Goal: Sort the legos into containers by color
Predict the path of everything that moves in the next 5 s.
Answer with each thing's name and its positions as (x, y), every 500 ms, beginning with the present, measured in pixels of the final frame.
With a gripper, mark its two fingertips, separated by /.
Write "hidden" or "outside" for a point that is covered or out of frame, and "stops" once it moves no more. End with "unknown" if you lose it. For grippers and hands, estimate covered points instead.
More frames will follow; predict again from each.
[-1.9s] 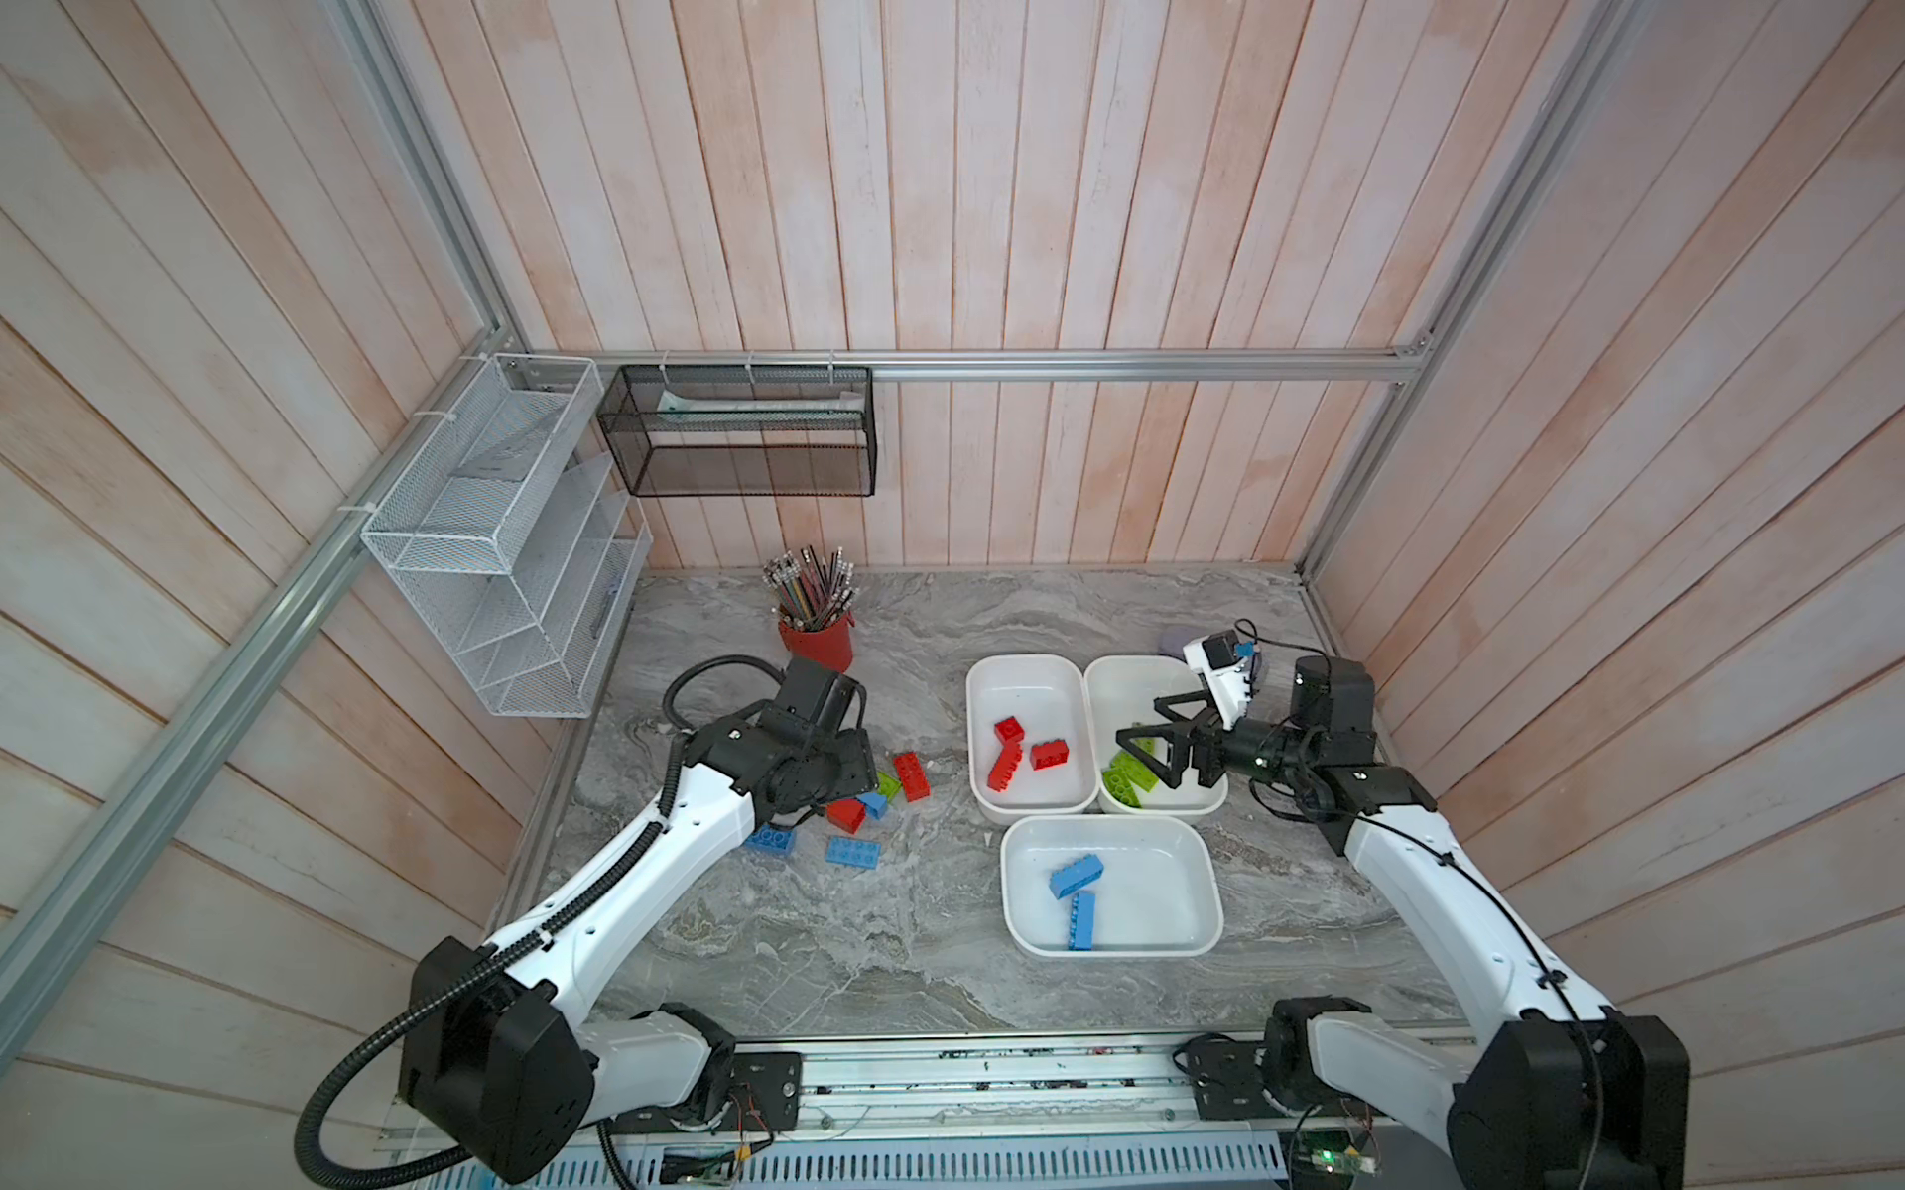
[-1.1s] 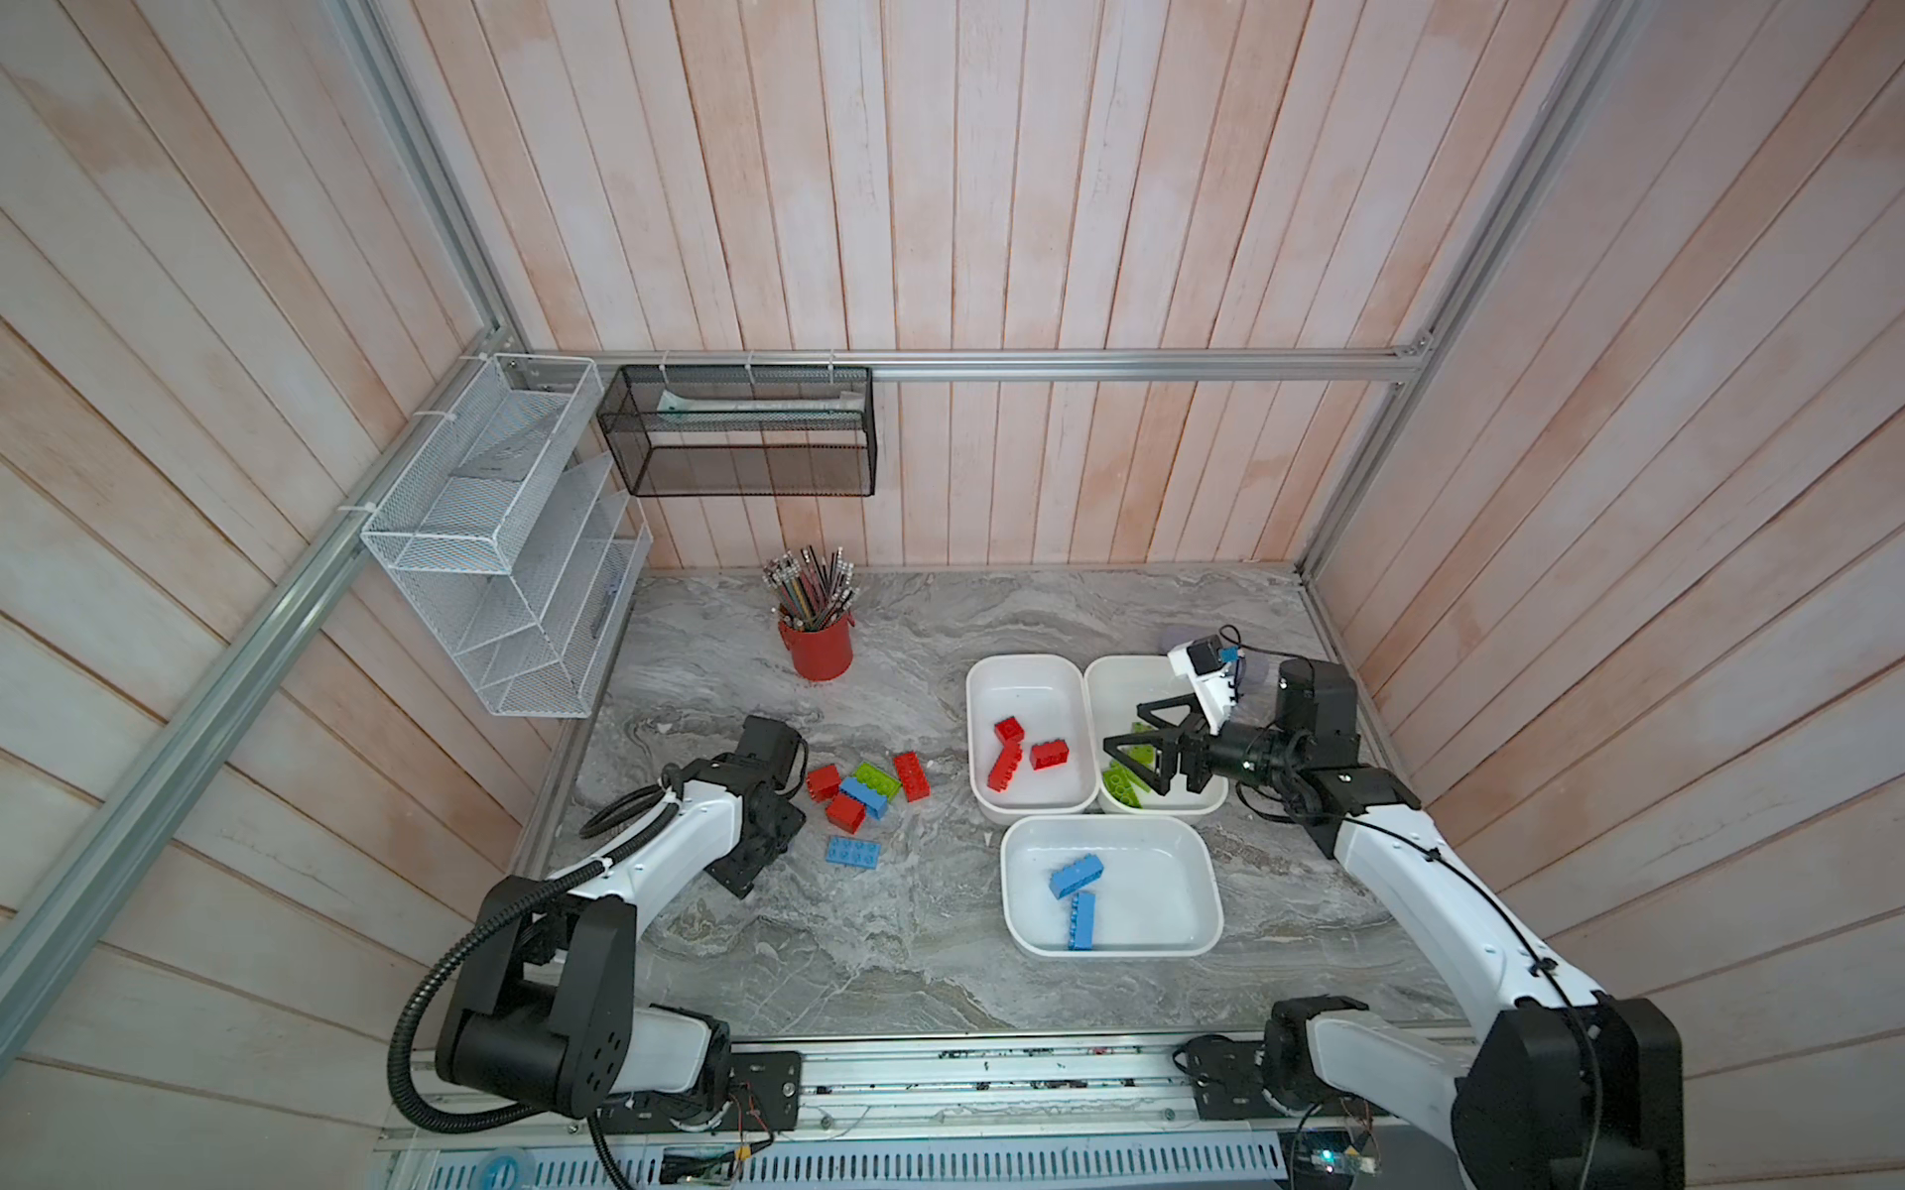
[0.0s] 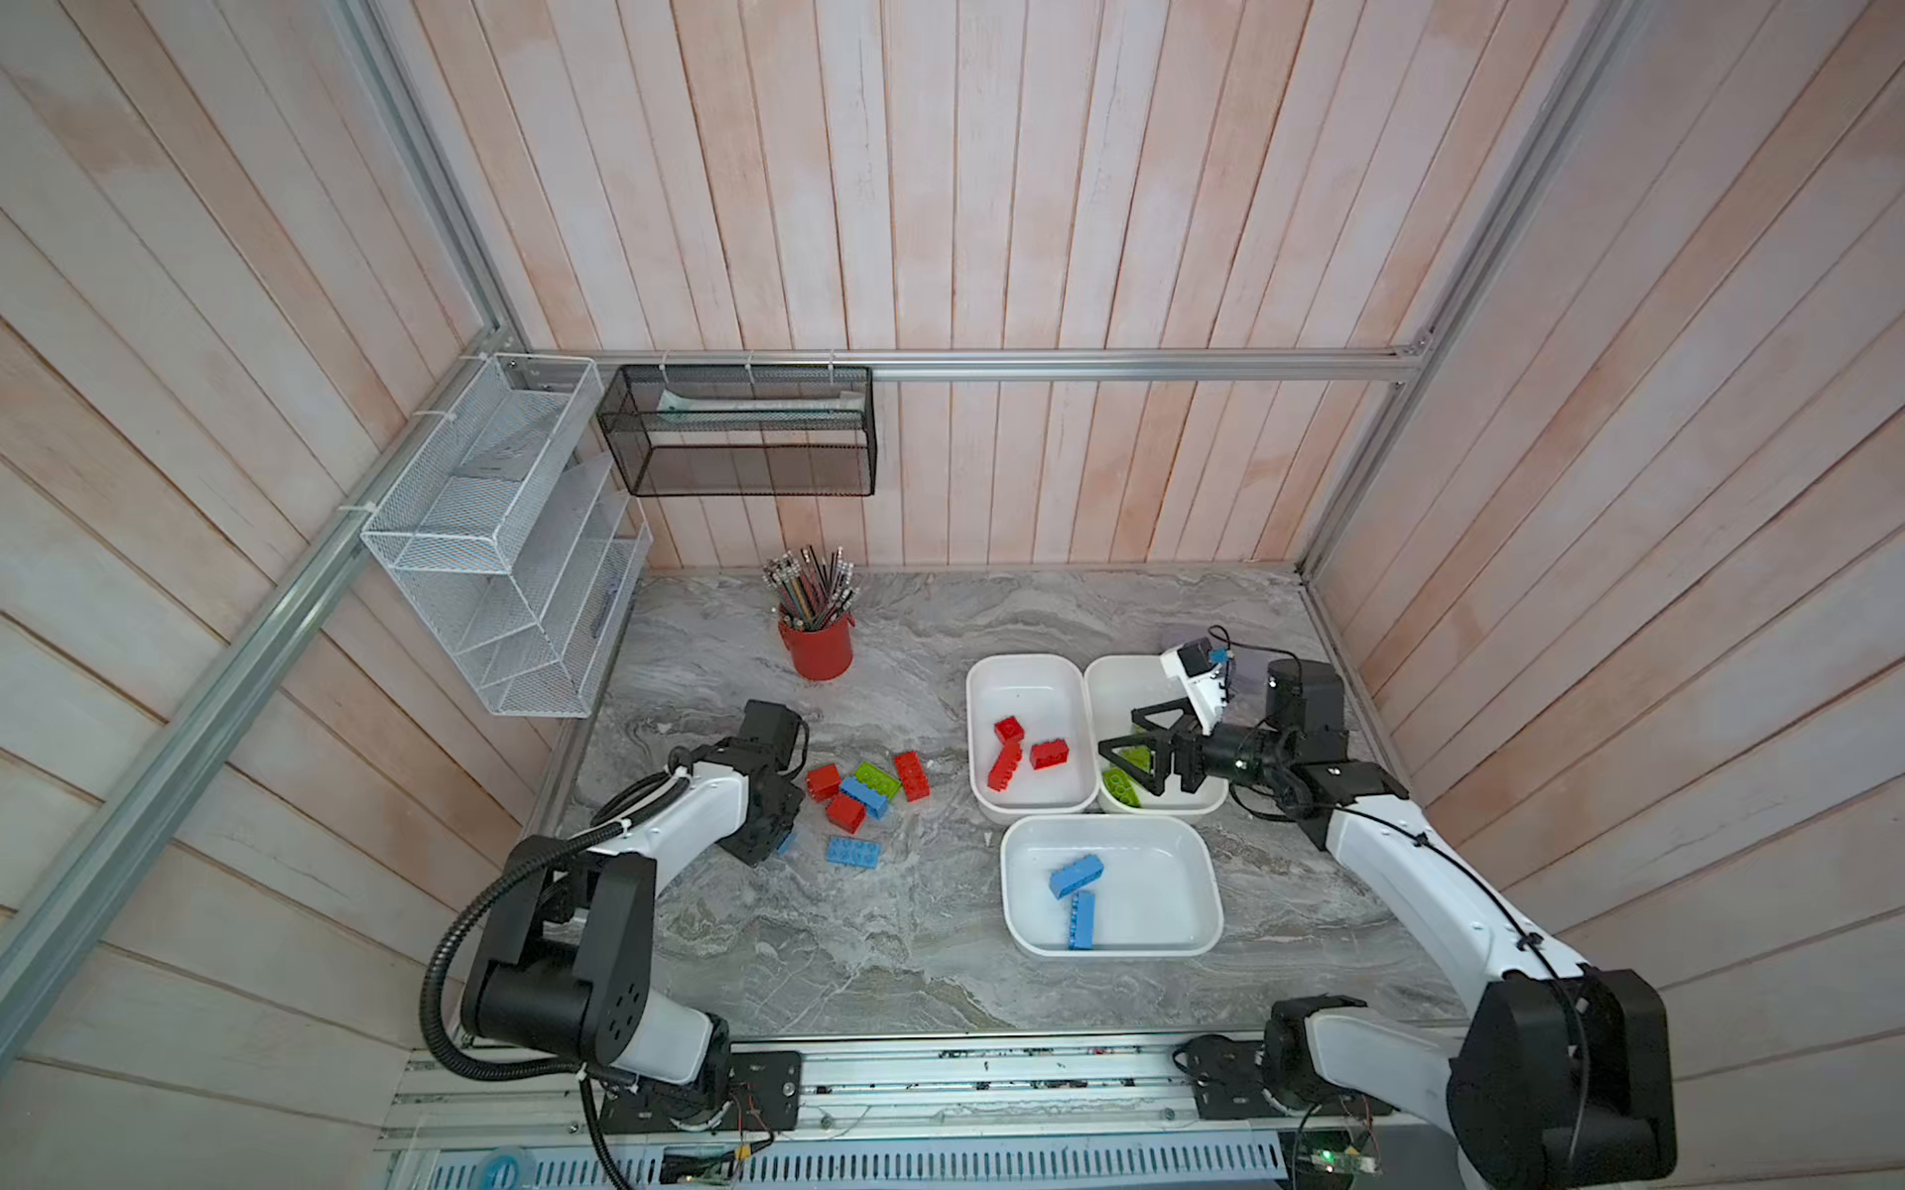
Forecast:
blue lego brick: (768, 839) hidden hidden (1031, 881) stops
small red lego brick: (822, 782) hidden (822, 782) (822, 782) (822, 782) (822, 782) (822, 782) hidden hidden hidden (1036, 794)
robot's left gripper: (759, 840)/(772, 821) (875, 768)/(896, 758) (1044, 844)/(1068, 852) (1016, 804)/(1075, 829) (856, 723)/(914, 751) (786, 741)/(834, 768) (784, 768)/(819, 799) (801, 770)/(828, 800) (818, 772)/(832, 788) (950, 715)/(965, 732) (1018, 746)/(1044, 776)
robot's right gripper: (1101, 746)/(1133, 718) (1108, 743)/(1142, 715) (1131, 732)/(1175, 706) (1127, 736)/(1170, 709) (1094, 751)/(1131, 717) (1084, 749)/(1120, 715) (1081, 749)/(1116, 713) (1085, 746)/(1119, 710) (1088, 751)/(1121, 717) (1108, 741)/(1144, 711) (1115, 741)/(1153, 712)

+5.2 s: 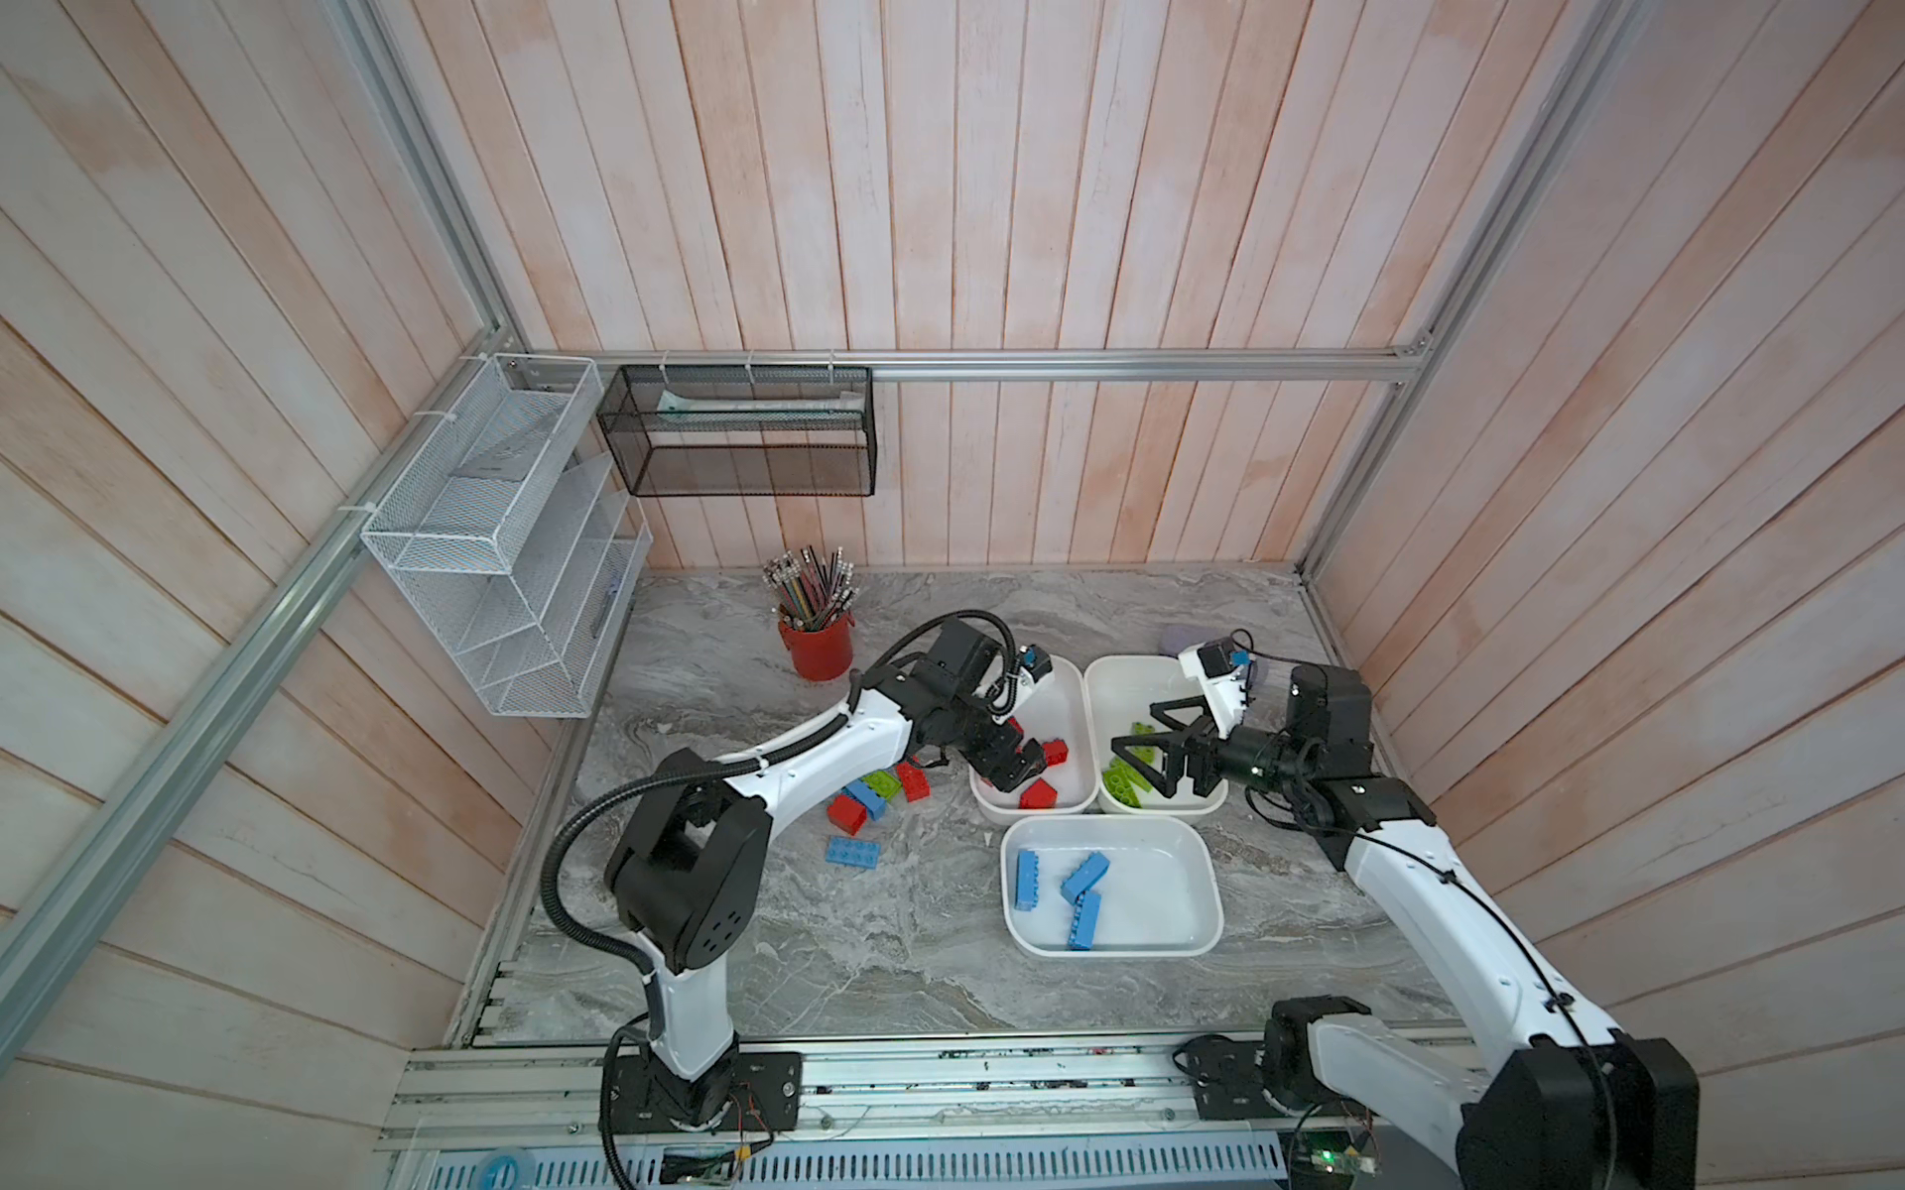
long red lego brick: (911, 773) (911, 773) (911, 773) hidden hidden hidden hidden hidden hidden (1015, 762) hidden
robot's left gripper: (997, 720)/(1042, 766) (845, 673)/(909, 693) (778, 729)/(841, 718) (774, 755)/(830, 737) (773, 762)/(828, 743) (774, 762)/(830, 745) (777, 762)/(832, 746) (794, 755)/(842, 739) (799, 753)/(844, 736) (787, 760)/(837, 742) (783, 762)/(834, 744)
robot's right gripper: (1114, 742)/(1151, 712) (1021, 744)/(1063, 711) (898, 734)/(955, 715) (878, 755)/(920, 743) (896, 767)/(932, 756) (903, 769)/(930, 762) (906, 765)/(927, 759) (991, 704)/(1013, 703) (999, 735)/(1041, 733) (869, 766)/(913, 744) (869, 779)/(906, 756)

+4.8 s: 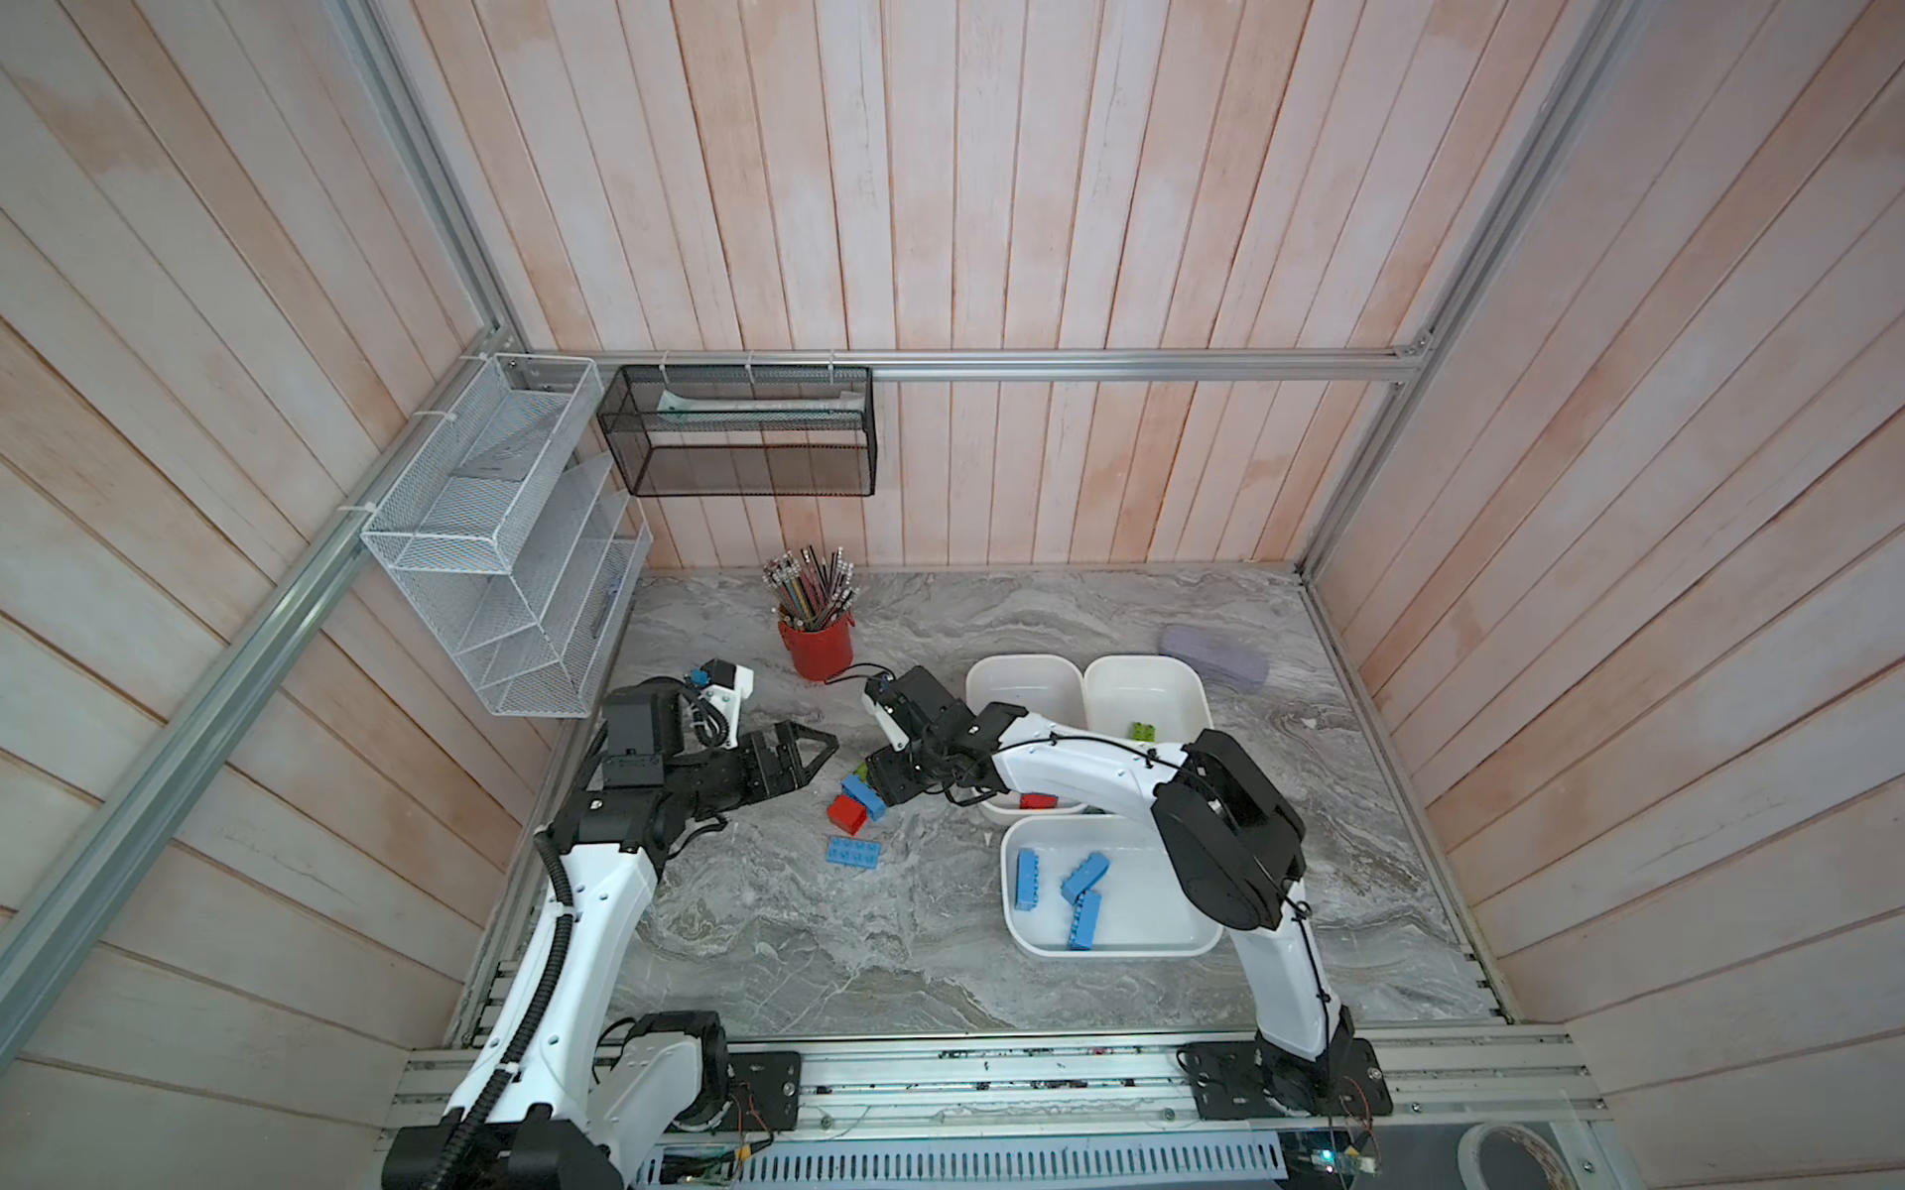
green lego brick: (875, 779) hidden hidden hidden hidden hidden (1128, 773) hidden hidden hidden hidden
robot's left gripper: (783, 762)/(835, 744) (782, 765)/(834, 746) (781, 765)/(834, 748) (781, 765)/(834, 749) (791, 761)/(839, 743) (834, 750)/(878, 735) (832, 746)/(878, 731) (794, 748)/(843, 730) (790, 753)/(840, 734) (783, 759)/(835, 740) (779, 764)/(833, 744)
robot's right gripper: (868, 780)/(905, 758) (863, 786)/(899, 761) (863, 790)/(895, 767) (873, 786)/(896, 769) (898, 762)/(916, 750) (1102, 732)/(1125, 729) (1102, 736)/(1153, 733) (902, 739)/(952, 722) (825, 777)/(879, 757) (823, 792)/(869, 771) (845, 796)/(885, 778)

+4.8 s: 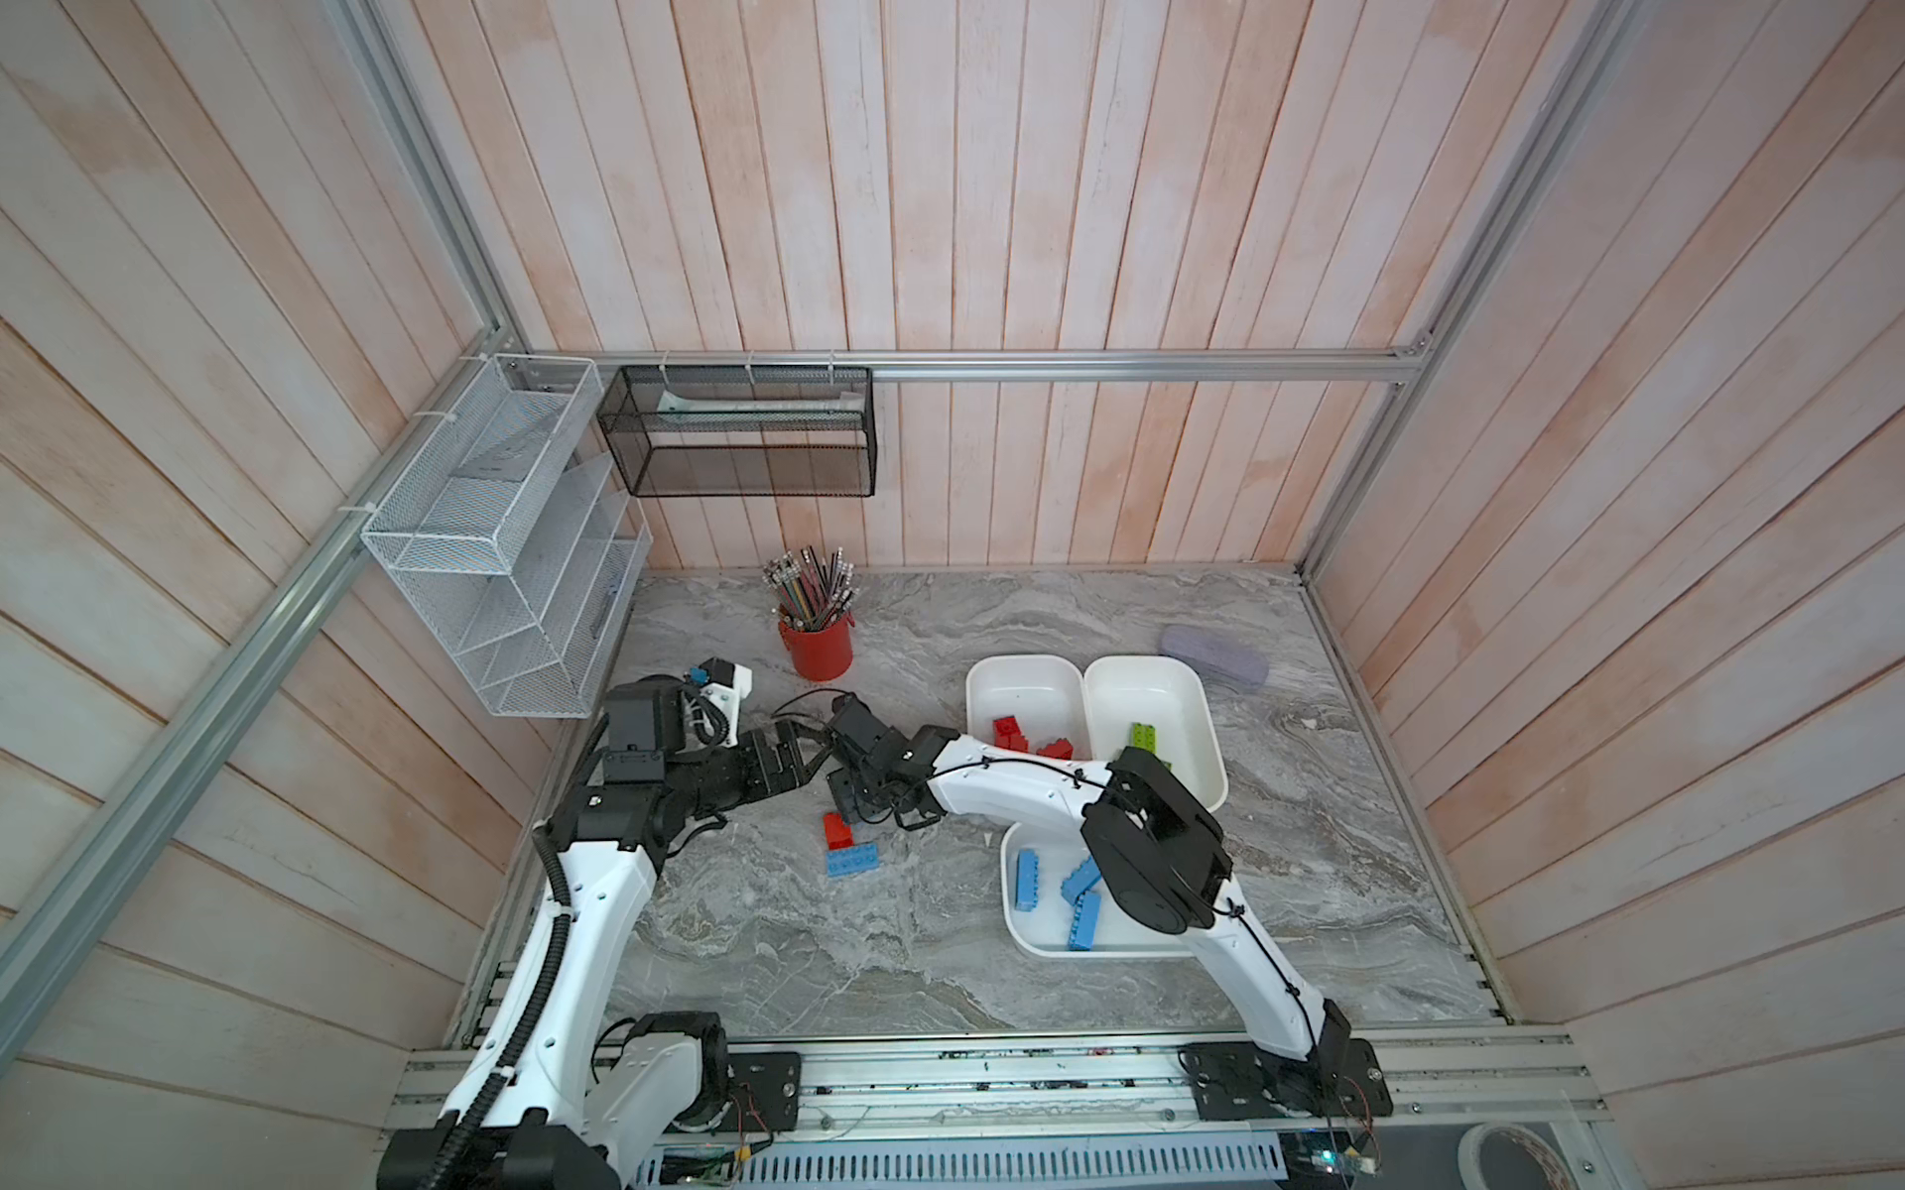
robot's left gripper: (779, 763)/(833, 743) (778, 770)/(832, 749) (782, 770)/(835, 750) (788, 765)/(839, 745) (790, 768)/(840, 747) (776, 768)/(830, 746) (750, 773)/(808, 747) (749, 788)/(805, 760) (751, 792)/(807, 764) (774, 784)/(822, 758) (789, 779)/(833, 754)
robot's right gripper: (839, 795)/(880, 776) (864, 801)/(891, 789) (918, 767)/(940, 760) (1009, 785)/(1033, 781) (1020, 872)/(1074, 860) (875, 812)/(925, 799) (817, 819)/(862, 807) (815, 825)/(848, 815) (835, 823)/(858, 816) (933, 732)/(958, 730) (1027, 750)/(1057, 750)

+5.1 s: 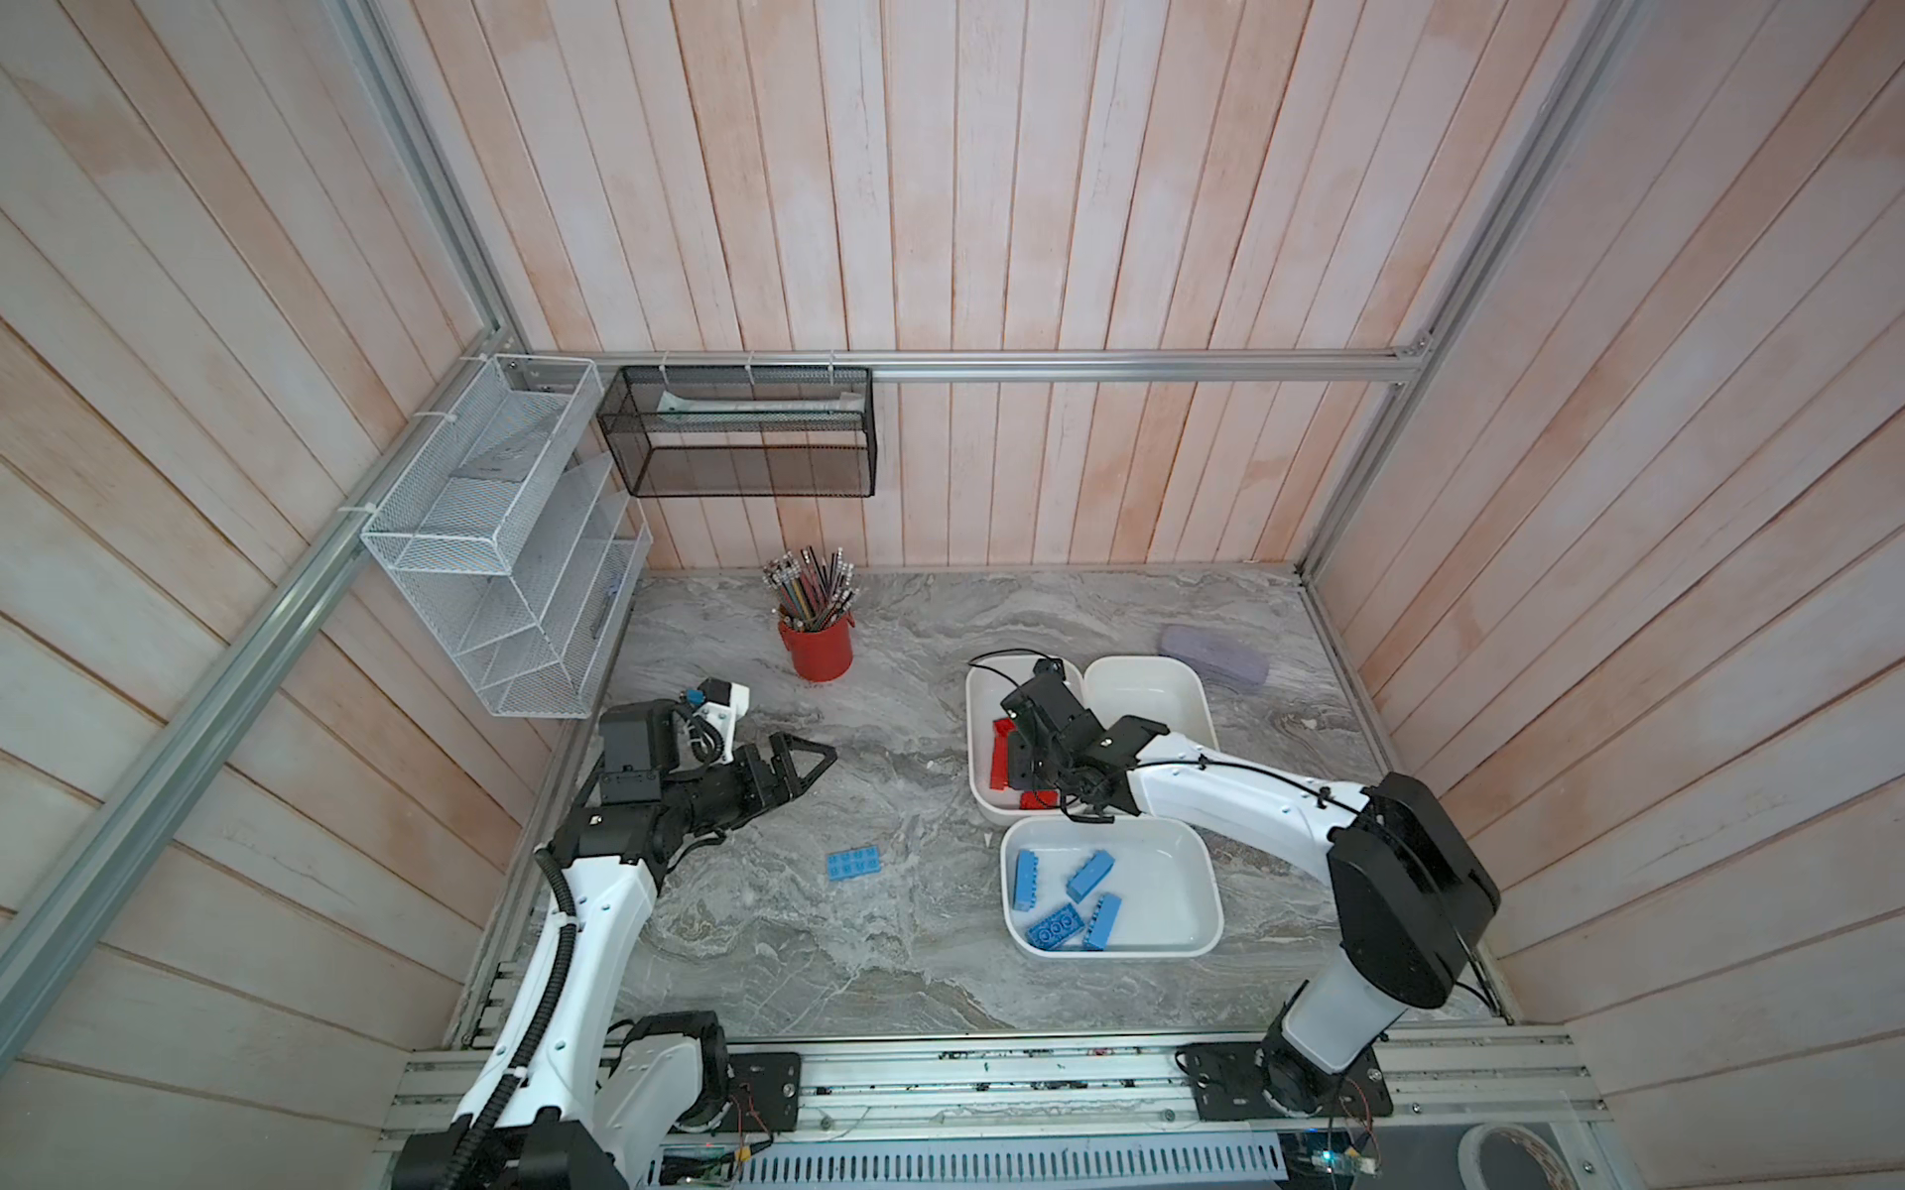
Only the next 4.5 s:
blue lego brick: (854, 863) (854, 863) (854, 863) (854, 863) (851, 866) (857, 863) (958, 824) (1050, 855) (1061, 891) (1066, 898)
robot's left gripper: (789, 779)/(833, 754) (782, 784)/(830, 758) (777, 783)/(826, 758) (775, 782)/(824, 758) (774, 782)/(824, 758) (774, 781)/(824, 758) (793, 777)/(838, 754) (829, 774)/(872, 755) (822, 771)/(868, 752) (778, 731)/(839, 716)
robot's right gripper: (1012, 753)/(1054, 751) (887, 843)/(918, 799) (852, 900)/(856, 848) (847, 895)/(848, 851) (845, 880)/(845, 857) (854, 881)/(855, 857) (948, 825)/(959, 802) (1041, 872)/(1060, 860) (1032, 874)/(1075, 852) (1141, 704)/(1212, 702)

